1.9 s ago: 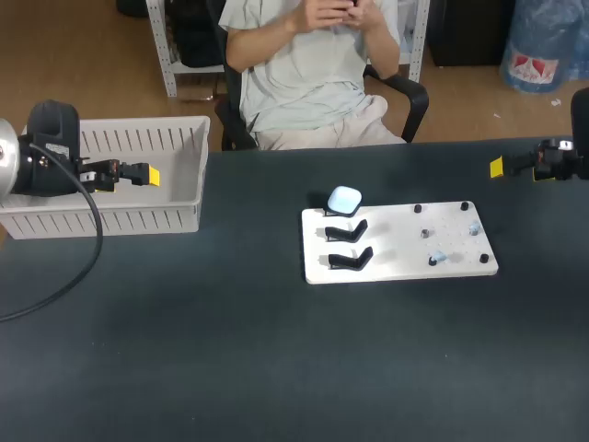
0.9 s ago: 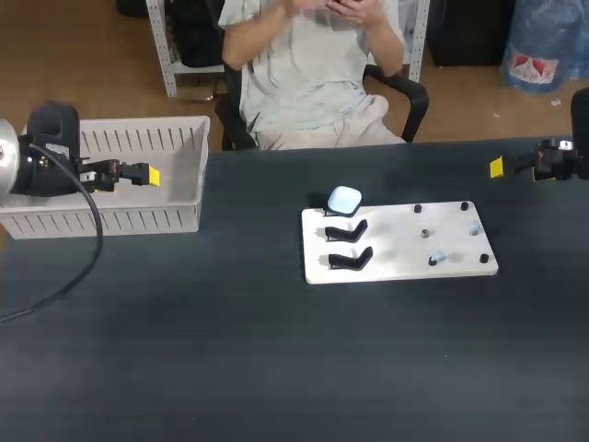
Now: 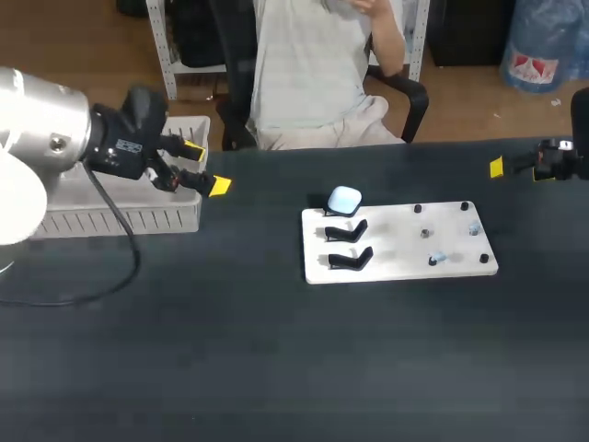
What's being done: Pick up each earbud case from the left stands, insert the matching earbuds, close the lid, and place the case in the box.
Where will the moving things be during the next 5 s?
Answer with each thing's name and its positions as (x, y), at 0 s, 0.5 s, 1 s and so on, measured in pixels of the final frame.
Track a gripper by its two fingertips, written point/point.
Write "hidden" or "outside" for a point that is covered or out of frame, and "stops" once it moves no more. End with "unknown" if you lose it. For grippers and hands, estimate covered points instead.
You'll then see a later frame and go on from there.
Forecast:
light blue earbud case: (344, 200) (344, 200) (344, 200) (344, 200) (344, 200) (344, 200) (344, 200) (344, 200) (345, 200) (344, 197) (335, 183)
robot's left gripper: (202, 155)/(225, 185) (251, 160)/(259, 199) (285, 175)/(292, 211) (306, 182)/(312, 212) (318, 188)/(323, 210) (329, 193)/(332, 208) (337, 195)/(340, 210) (338, 195)/(341, 209) (340, 195)/(343, 210) (342, 199)/(344, 208) (334, 180)/(335, 189)

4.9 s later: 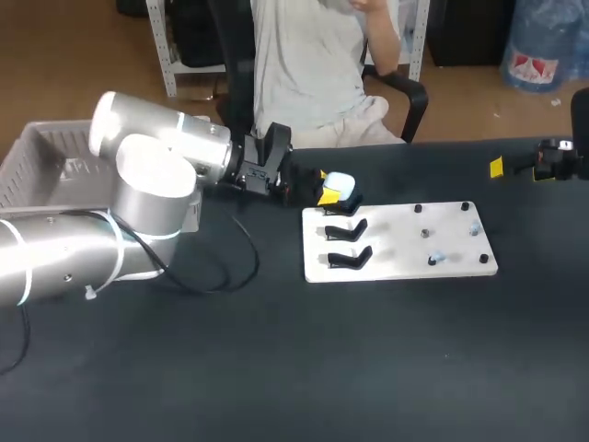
light blue earbud case: (338, 186) (324, 169) (318, 179) (320, 190) (336, 201) (350, 210) (354, 211) (358, 211) stops
robot's left gripper: (337, 187)/(338, 195) (325, 170)/(325, 178) (317, 183)/(318, 194) (315, 185)/(316, 195) (328, 195)/(330, 206) (353, 210)/(354, 220) (359, 210)/(359, 221) stops
robot's right gripper: (495, 172)/(535, 176) (495, 172)/(535, 176) (495, 172)/(535, 176) (495, 172)/(535, 176) (494, 173)/(534, 175) (469, 187)/(504, 180) (414, 216)/(450, 202) (390, 226)/(428, 214) (374, 230)/(413, 218) (369, 225)/(407, 214) (370, 223)/(408, 213)

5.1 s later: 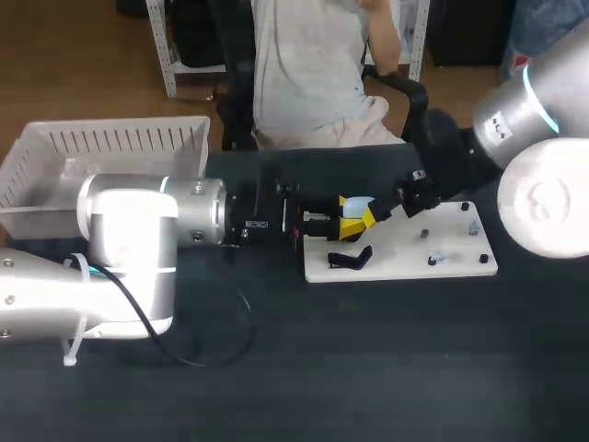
robot's right gripper: (369, 223)/(408, 213) (367, 215)/(405, 207) (393, 189)/(432, 178) (456, 204)/(505, 189) (461, 227)/(509, 207) (470, 232)/(495, 224) (469, 230)/(493, 225) (469, 231)/(491, 226) stops

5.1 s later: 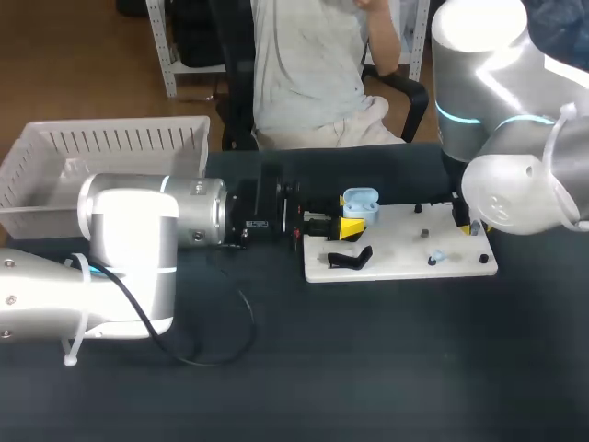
light blue earbud: (474, 228) (475, 228) (473, 218) (446, 196) (418, 188) (403, 181) (379, 186) (372, 187) (365, 192) (360, 197) (360, 199)
robot's right gripper: (472, 231)/(488, 227) (475, 231)/(484, 229) (473, 222)/(483, 219) (442, 199)/(452, 197) (416, 190)/(427, 188) (399, 182)/(411, 181) (376, 198)/(386, 200) (370, 193)/(380, 196) (365, 195)/(374, 199) (360, 199)/(369, 203) (362, 200)/(370, 204)

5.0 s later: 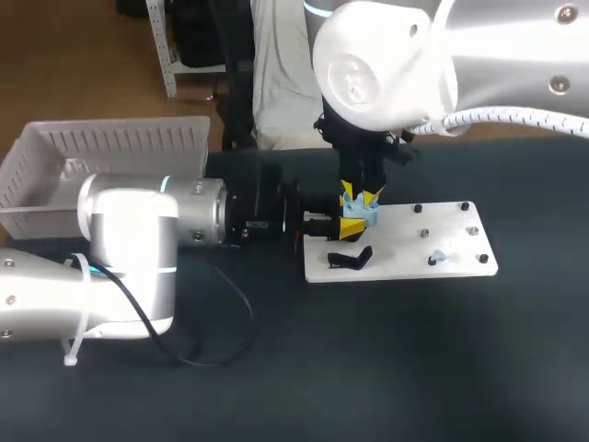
robot's right gripper: (362, 200)/(370, 204) (363, 200)/(372, 204) (367, 200)/(375, 204) (367, 203)/(375, 207) (356, 194)/(384, 207) (385, 201)/(433, 214) (422, 236)/(472, 237) (431, 257)/(467, 256) (438, 258)/(463, 257) (433, 259)/(456, 258) (432, 260)/(453, 260)

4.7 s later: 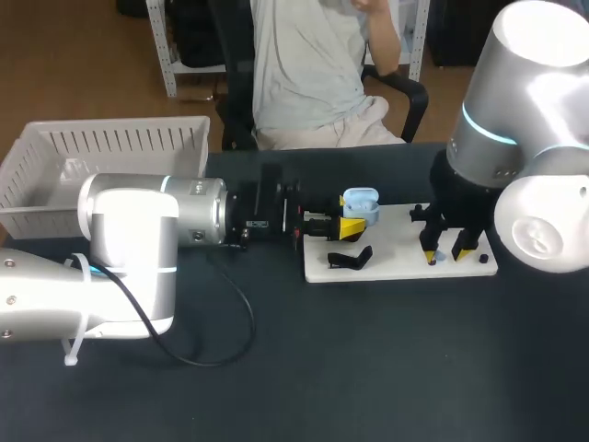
light blue earbud: (438, 257) (438, 257) (438, 257) (444, 248) (454, 231) (433, 213) (399, 202) (391, 197) (379, 192) (370, 193) (361, 197)
robot's right gripper: (433, 258)/(455, 257) (432, 260)/(452, 259) (435, 261)/(447, 261) (437, 256)/(446, 256) (450, 235)/(460, 235) (432, 218)/(443, 216) (394, 205)/(405, 203) (391, 202)/(402, 199) (378, 194)/(388, 190) (366, 199)/(375, 195) (358, 201)/(367, 196)

